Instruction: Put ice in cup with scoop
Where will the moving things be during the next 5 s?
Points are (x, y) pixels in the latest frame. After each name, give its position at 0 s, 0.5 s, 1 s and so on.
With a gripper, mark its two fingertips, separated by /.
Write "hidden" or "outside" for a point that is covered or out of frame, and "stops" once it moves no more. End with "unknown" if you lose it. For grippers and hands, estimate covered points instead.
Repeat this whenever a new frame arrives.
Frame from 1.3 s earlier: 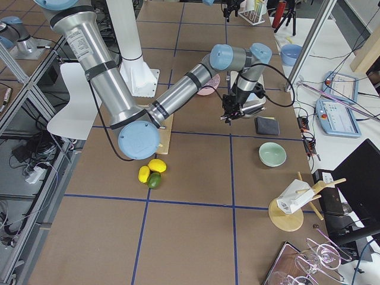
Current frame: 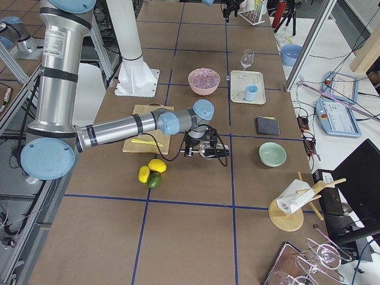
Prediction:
metal scoop: (210, 151) (206, 153) (202, 154) stops
robot's left gripper: (235, 18)/(227, 23) (235, 18)/(228, 23) (236, 17)/(228, 22) (237, 17)/(229, 22) (237, 17)/(229, 22) (237, 17)/(229, 22) (237, 17)/(229, 22) (238, 14)/(230, 19) (242, 2)/(235, 8) outside outside
robot's right gripper: (186, 152)/(186, 155) (181, 155)/(181, 159) (180, 154)/(180, 158) (181, 154)/(181, 158) (181, 155)/(180, 159) (181, 150)/(181, 160) (193, 139)/(192, 155) (211, 130)/(212, 146) (214, 130)/(215, 146) (216, 138)/(218, 155) (219, 158)/(222, 178)

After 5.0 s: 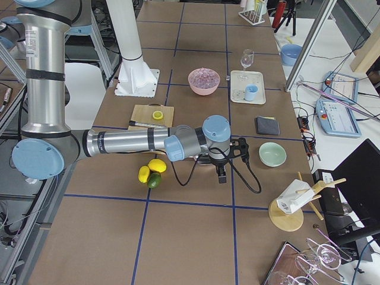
robot's right gripper: (219, 159)/(222, 178) (217, 164)/(219, 184) (212, 167)/(213, 188) (209, 175)/(210, 196) (210, 175)/(210, 196) (208, 167)/(208, 188) (209, 169)/(208, 189) (211, 168)/(210, 189) stops

